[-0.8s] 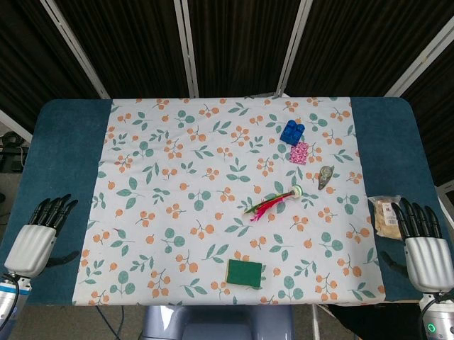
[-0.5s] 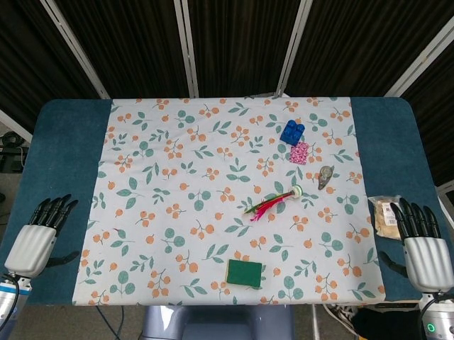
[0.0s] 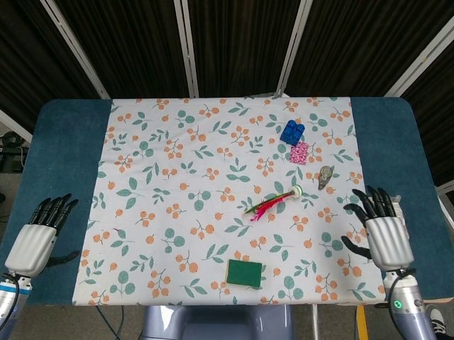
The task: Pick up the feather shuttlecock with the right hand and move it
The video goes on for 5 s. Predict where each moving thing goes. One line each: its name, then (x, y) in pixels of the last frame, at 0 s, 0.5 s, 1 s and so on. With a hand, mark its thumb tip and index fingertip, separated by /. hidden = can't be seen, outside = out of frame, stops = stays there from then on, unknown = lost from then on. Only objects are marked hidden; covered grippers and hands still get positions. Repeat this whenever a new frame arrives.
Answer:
feather shuttlecock: (274, 202) (274, 202) (274, 202) (274, 202) (274, 203) (273, 203) (271, 200) (268, 195) (274, 187) (285, 188) (292, 189)
left robot hand: (79, 251)/(78, 200) (77, 251)/(75, 199) (72, 251)/(67, 198) stops
right robot hand: (343, 237)/(345, 207) (284, 224)/(285, 202) (254, 213)/(254, 199) (255, 212)/(255, 203) (256, 210)/(257, 206) (255, 210)/(255, 205) (256, 201)/(257, 197) (261, 190)/(263, 187) (279, 183)/(280, 179) (291, 185)/(292, 181) (304, 187)/(314, 165)

